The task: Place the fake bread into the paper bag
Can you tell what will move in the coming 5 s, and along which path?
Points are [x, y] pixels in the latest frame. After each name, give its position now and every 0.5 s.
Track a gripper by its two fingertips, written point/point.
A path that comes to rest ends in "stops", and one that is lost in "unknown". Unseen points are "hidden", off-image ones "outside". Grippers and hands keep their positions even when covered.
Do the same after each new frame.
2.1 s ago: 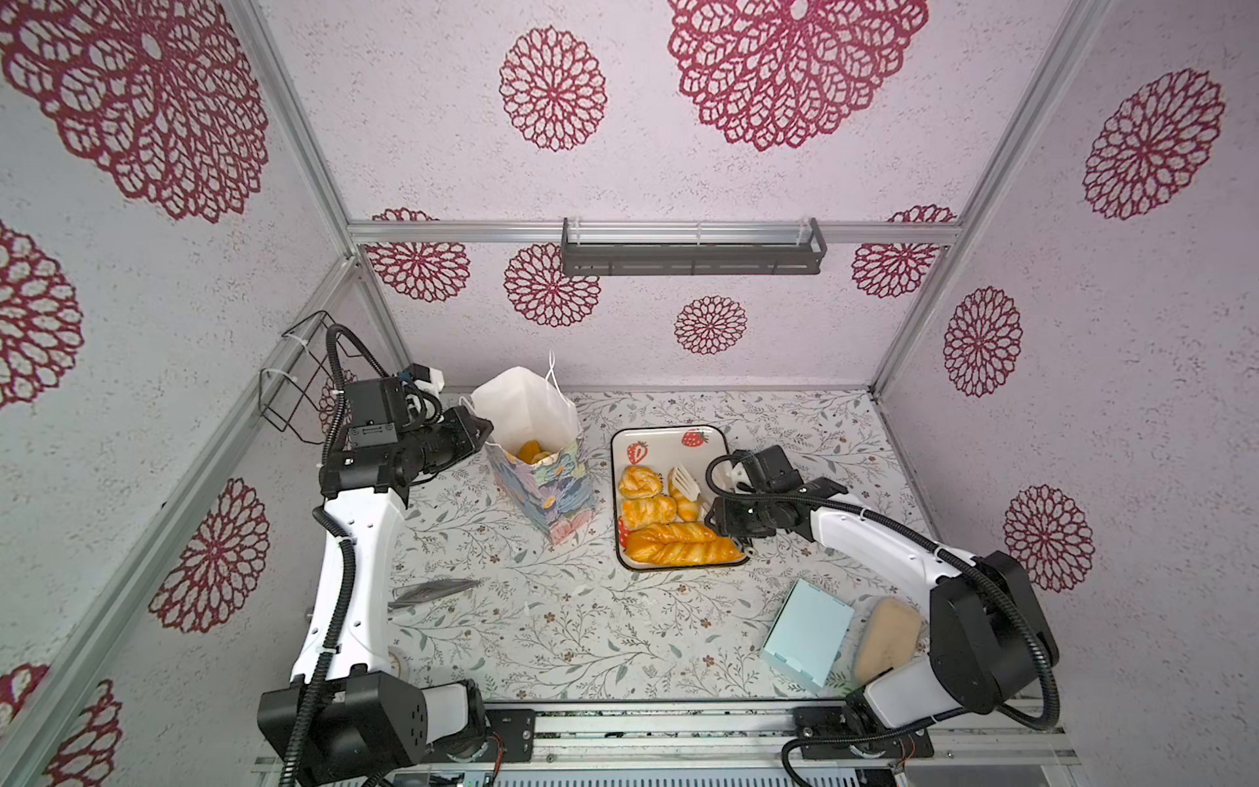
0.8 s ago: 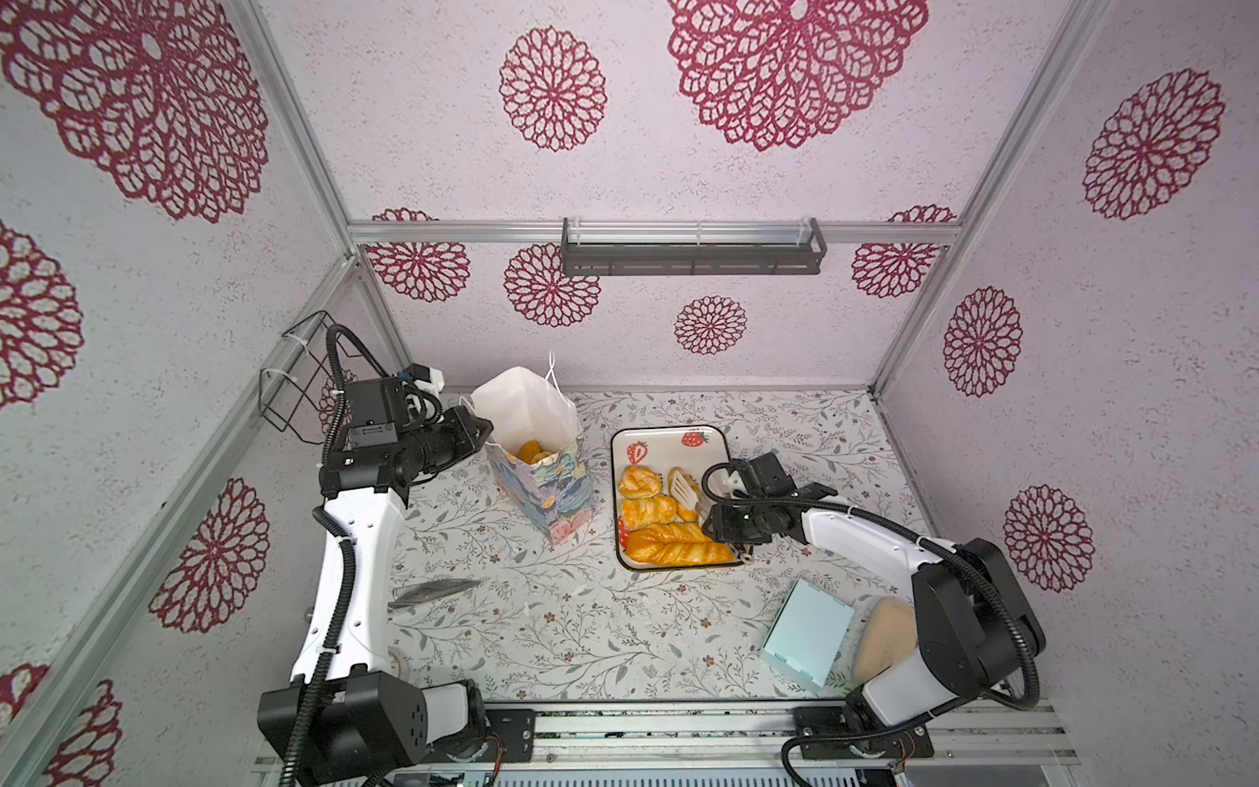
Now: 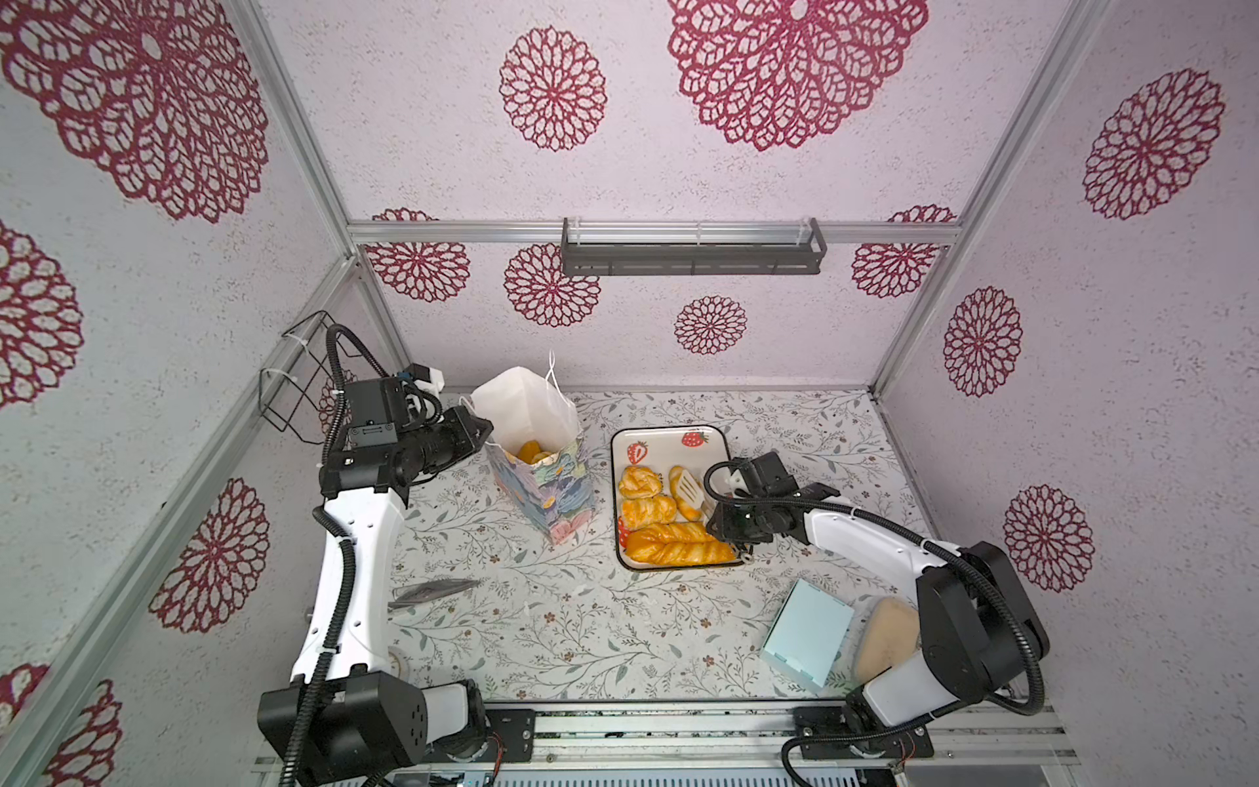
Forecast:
oval bread roll: [685, 492] [685, 469] [675, 447] [665, 433] [641, 418] [603, 409] [566, 403] [545, 405] [533, 412] [531, 429] [528, 445]
robot's right gripper: [708, 529]/[723, 530] [712, 510]/[726, 512] [708, 494]/[722, 496] [703, 485]/[715, 485] [690, 477]/[701, 476] [650, 469]/[662, 466] [622, 461]/[633, 456] [601, 461]/[613, 456] [588, 460]/[600, 455] stops

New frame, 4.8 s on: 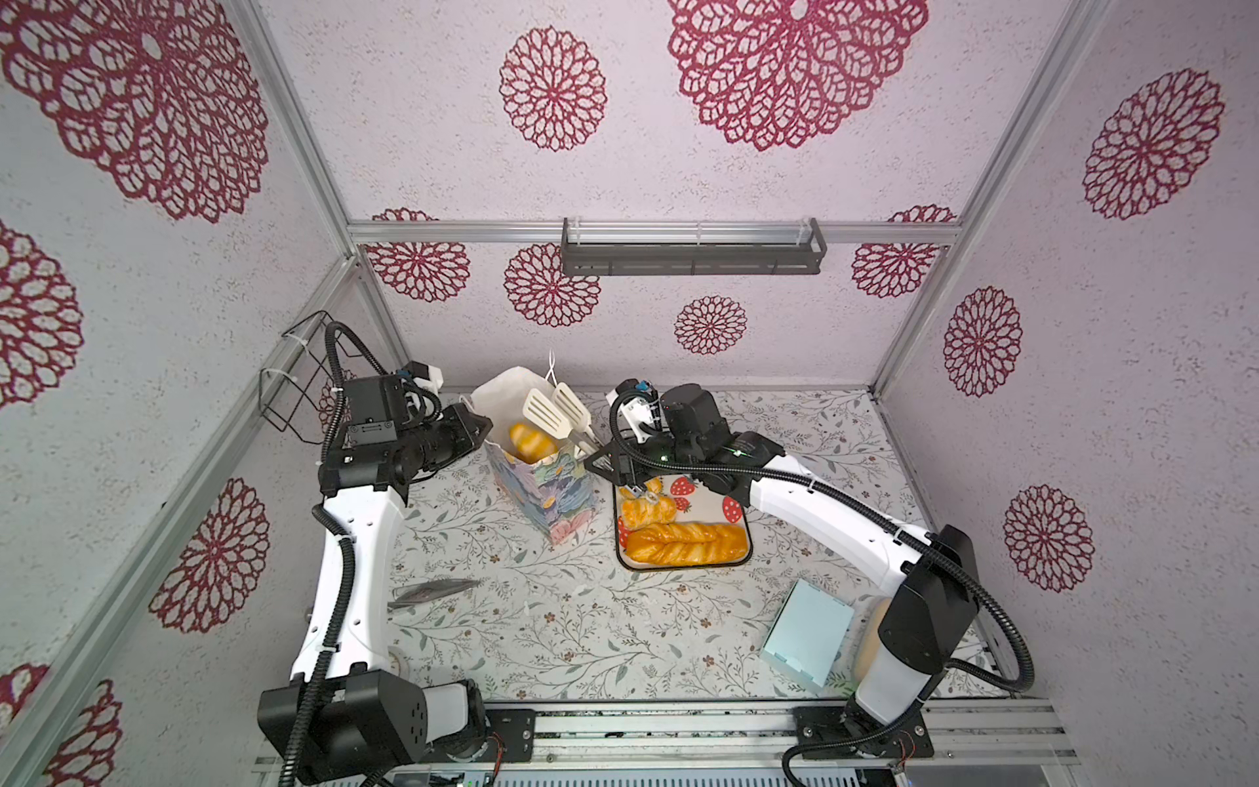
robot's right gripper: [584, 465]/[600, 459] [588, 463]/[605, 457] [616, 455]/[633, 447] [659, 461]/[677, 456] [683, 474]/[702, 470] [703, 499]/[722, 499] [699, 514]/[717, 515] [691, 519]/[708, 521] [682, 515]/[698, 517] stops

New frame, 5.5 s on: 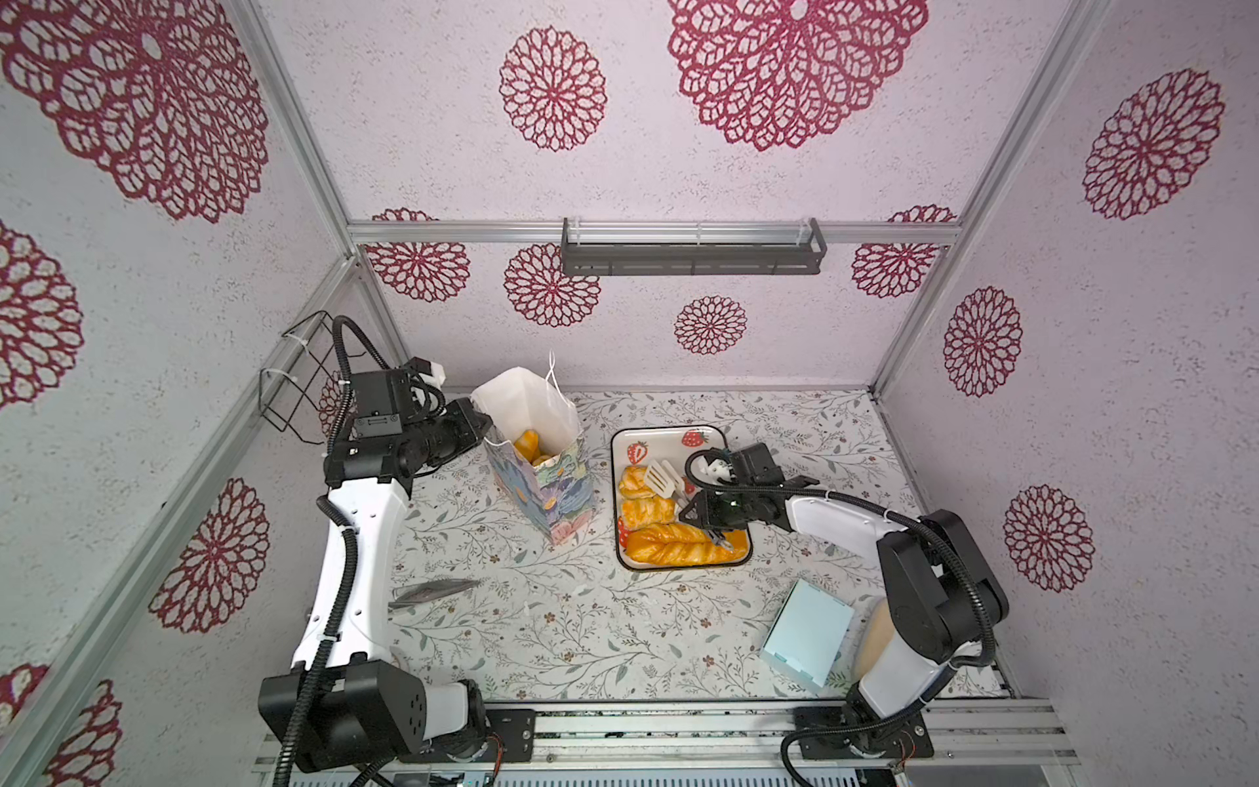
round knotted bun: [639, 482] [639, 482] [639, 482] [639, 482] [639, 482] [639, 482] [639, 482] [640, 480] [644, 467] [650, 443] [649, 424]
robot's right gripper: [681, 517]/[692, 519] [680, 517]/[693, 519] [680, 516]/[694, 518] [680, 515]/[693, 517] [680, 514]/[694, 516] [680, 514]/[694, 517] [681, 516]/[692, 518] [682, 515]/[692, 517] [688, 507]/[697, 509] [698, 493]/[707, 495] [698, 472]/[706, 473]

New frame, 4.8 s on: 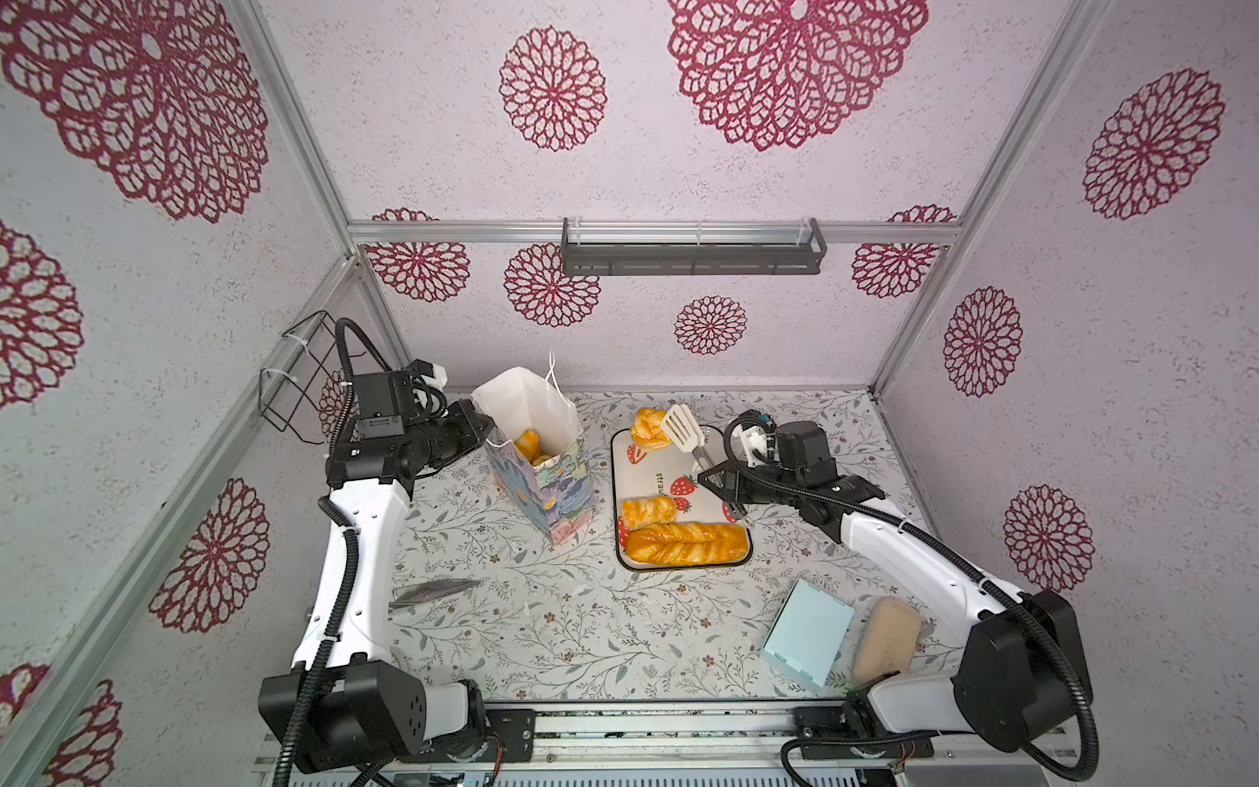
round knotted bun: [653, 429] [643, 416] [626, 407] [593, 408] [564, 410] [554, 413] [550, 418] [549, 440] [547, 462] stops
robot's right gripper: [699, 478]/[708, 479] [696, 471]/[703, 472] [684, 470]/[689, 469] [655, 468]/[660, 466] [633, 468]/[638, 466] [618, 466]/[624, 465] [616, 467]/[622, 466] [615, 470]/[620, 469] [614, 470]/[621, 469] [615, 474]/[623, 473] [638, 473]/[647, 470]

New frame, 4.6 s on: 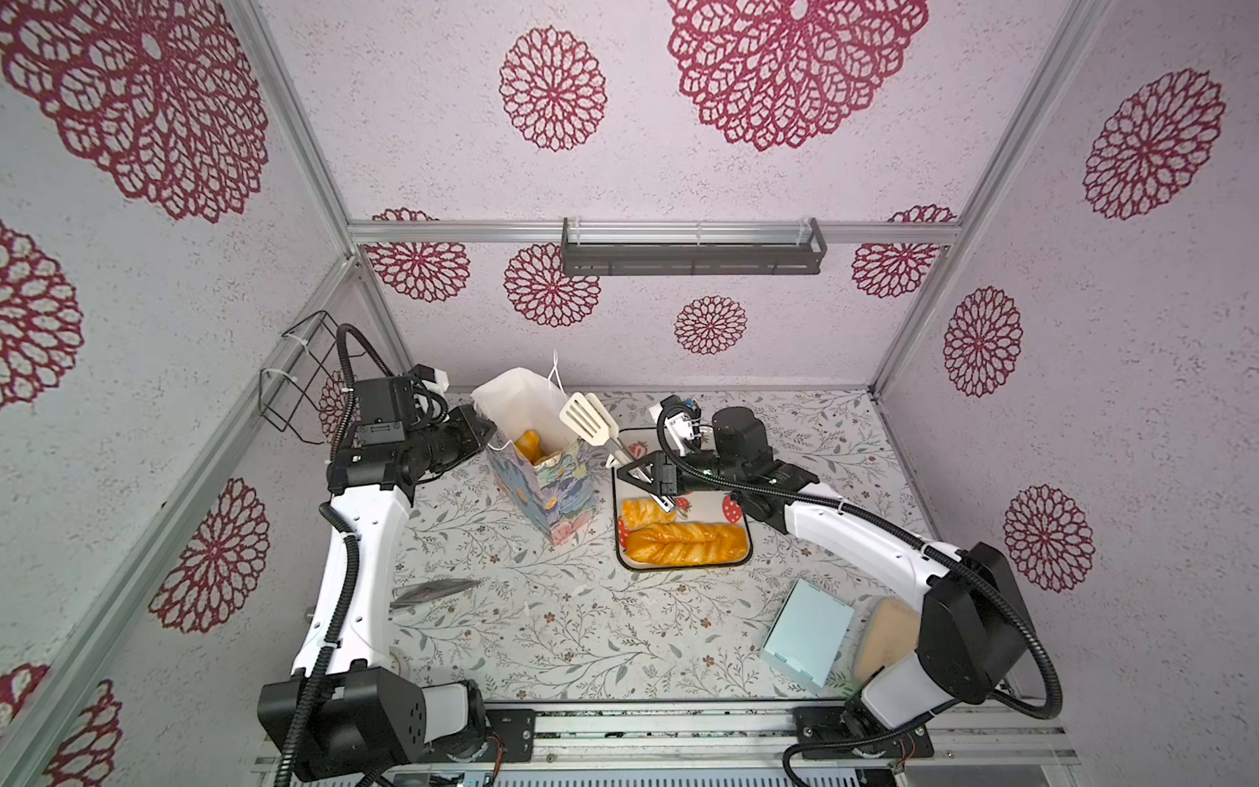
short ridged bread loaf: [649, 512] [649, 512] [649, 512] [649, 512] [649, 512] [649, 512] [649, 512] [649, 512] [649, 512] [647, 508] [659, 488]
robot's left gripper: [493, 427]/[494, 427] [494, 427]/[494, 427] [494, 427]/[495, 426] [493, 426]/[494, 426] [485, 422]/[486, 421] [479, 410]/[480, 410] [477, 405]/[478, 405] [478, 411]/[479, 410] stops
robot's right gripper: [617, 474]/[625, 473] [647, 476]/[656, 473] [682, 489]/[693, 489] [702, 520]/[714, 522] [711, 545]/[725, 548] [708, 547]/[722, 550] [705, 548]/[719, 552] [700, 550]/[712, 554] [700, 552]/[710, 555] [701, 546]/[709, 548] [712, 532]/[719, 535]

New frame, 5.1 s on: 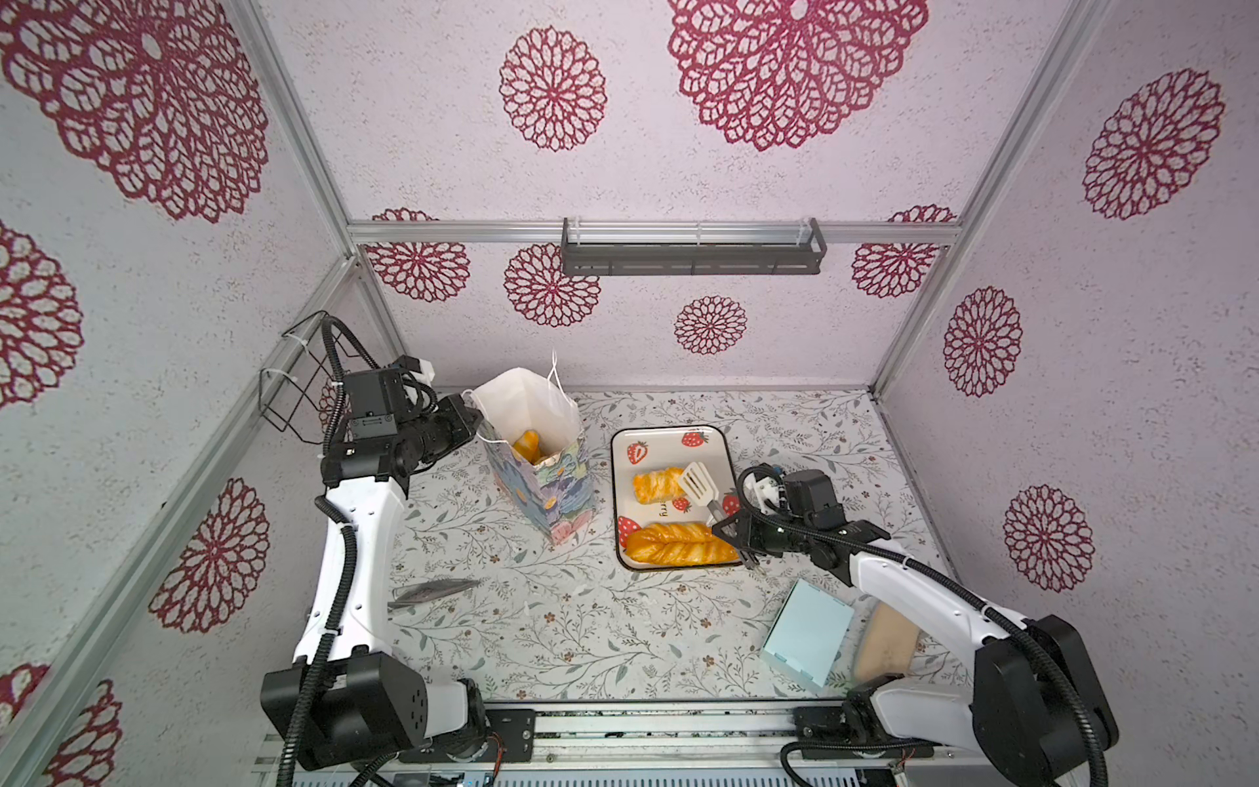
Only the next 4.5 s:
short ridged bread loaf: [661, 484] [661, 449] [656, 423] [637, 401] [596, 393] [564, 399] [550, 427] [548, 465] stops
robot's right gripper: [713, 530]/[721, 533] [716, 504]/[722, 507] [713, 486]/[717, 488] [706, 464]/[709, 466] [666, 462]/[669, 463] [635, 462]/[638, 463] [619, 466]/[622, 468] [616, 463]/[621, 467] [630, 467]/[636, 469] [686, 489]/[695, 494]

